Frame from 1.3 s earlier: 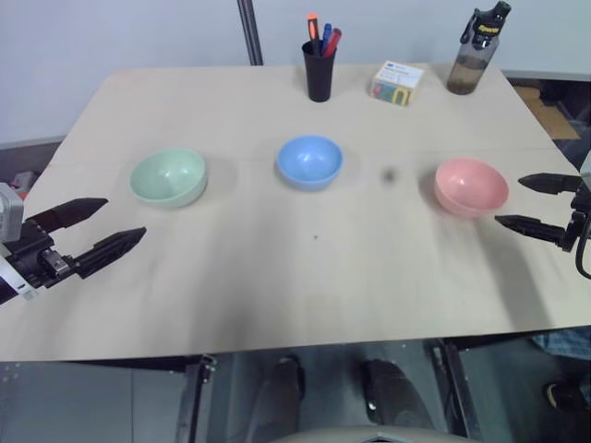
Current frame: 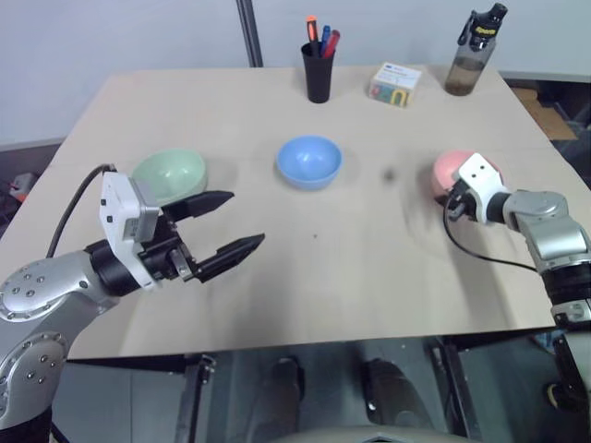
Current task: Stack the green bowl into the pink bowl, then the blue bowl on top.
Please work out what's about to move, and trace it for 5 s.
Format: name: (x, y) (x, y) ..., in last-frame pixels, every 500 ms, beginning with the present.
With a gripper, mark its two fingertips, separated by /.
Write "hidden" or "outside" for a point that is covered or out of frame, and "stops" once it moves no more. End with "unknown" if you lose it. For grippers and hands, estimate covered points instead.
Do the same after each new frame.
pink bowl: (467, 180) (424, 186) (371, 196) (359, 200) (368, 200) stops
green bowl: (168, 177) (168, 177) (168, 177) (193, 163) (237, 138) (325, 160) (367, 196) stops
blue bowl: (309, 162) (309, 162) (309, 162) (312, 162) (318, 162) (314, 162) (313, 162) (322, 160) (326, 160) (322, 155) (323, 151)
left gripper: (234, 194)/(265, 236) (208, 189)/(239, 225) (178, 180)/(208, 210) (208, 172)/(226, 192) (255, 153)/(268, 170) (334, 178)/(338, 193) (360, 195)/(355, 216) (320, 171)/(316, 189) (310, 164)/(307, 180) (318, 165)/(314, 180) (315, 161)/(314, 178)
right gripper: (448, 180)/(435, 198) (405, 180)/(391, 205) (351, 183)/(336, 217) (348, 178)/(331, 213) (375, 175)/(354, 209) (423, 185)/(394, 214) (454, 198)/(422, 226) (461, 197)/(430, 229) (462, 199)/(431, 231) (458, 203)/(427, 234) (455, 202)/(424, 234)

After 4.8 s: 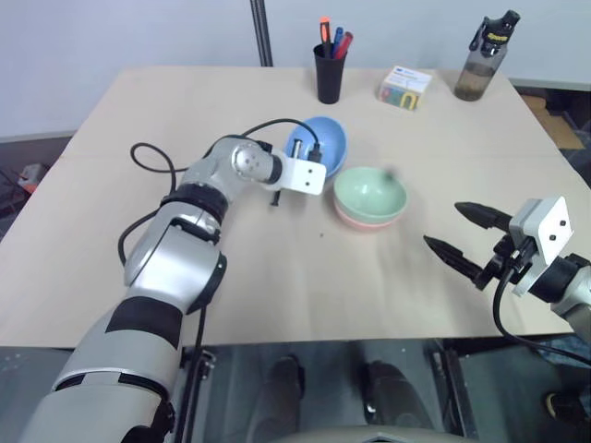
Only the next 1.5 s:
blue bowl: (317, 149) (335, 161) (355, 177) (370, 189)
left gripper: (319, 162)/(316, 176) (302, 164)/(307, 185) (280, 168)/(296, 198) (240, 189)/(266, 221)
right gripper: (454, 204)/(423, 236) (456, 199)/(426, 232) (458, 195)/(429, 228) (464, 193)/(437, 228)

